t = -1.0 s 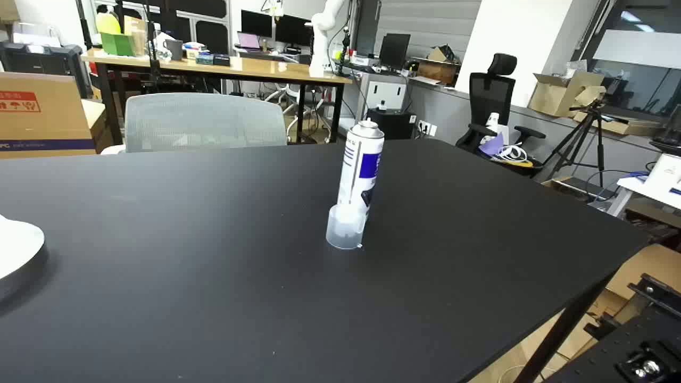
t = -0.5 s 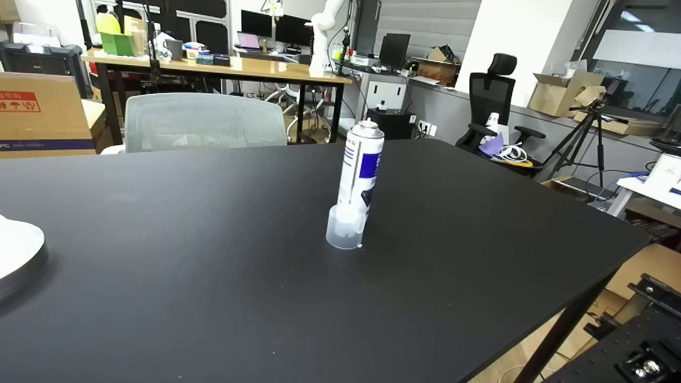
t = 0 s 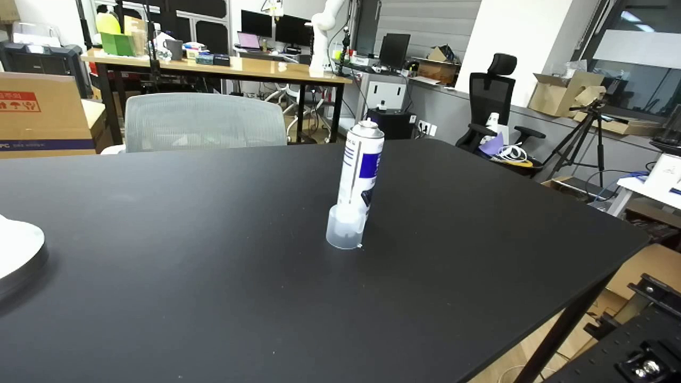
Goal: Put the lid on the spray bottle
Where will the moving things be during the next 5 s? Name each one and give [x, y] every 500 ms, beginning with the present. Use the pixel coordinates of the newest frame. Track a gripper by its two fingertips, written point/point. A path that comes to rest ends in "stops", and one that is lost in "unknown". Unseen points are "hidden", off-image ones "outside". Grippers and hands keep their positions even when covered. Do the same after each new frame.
gripper: outside [459, 54]/[387, 56] [440, 126]/[373, 126] [437, 135]/[369, 133] [409, 155]/[347, 140] [405, 193]/[351, 173] [396, 217]/[346, 197] [382, 215]/[334, 196] [376, 219]/[329, 200] [371, 227]/[328, 210] [359, 224]/[327, 212]

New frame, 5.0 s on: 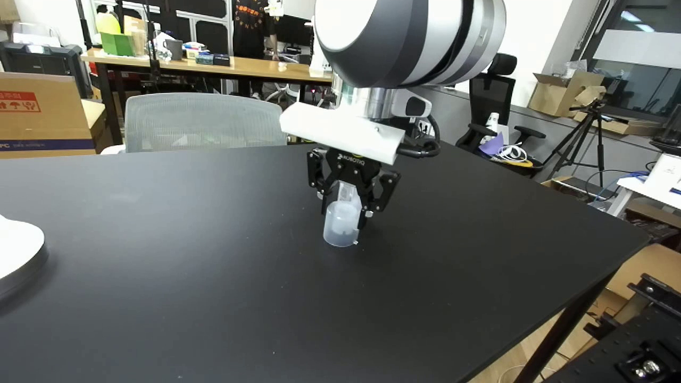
translucent plastic lid: [342, 223] [338, 184] [364, 128] [387, 94] [380, 90] [367, 93] [364, 101] [365, 105] [366, 109] [368, 113] [368, 115]
gripper: [359, 224]/[327, 212] [356, 184]/[318, 176] [383, 117]/[339, 115] [409, 89]/[367, 88] [399, 86]/[360, 83] [385, 89]/[348, 84] [383, 98]/[346, 92] [385, 105]/[349, 98] [386, 111]/[350, 104] [387, 110]/[351, 103] [394, 111]/[348, 103]

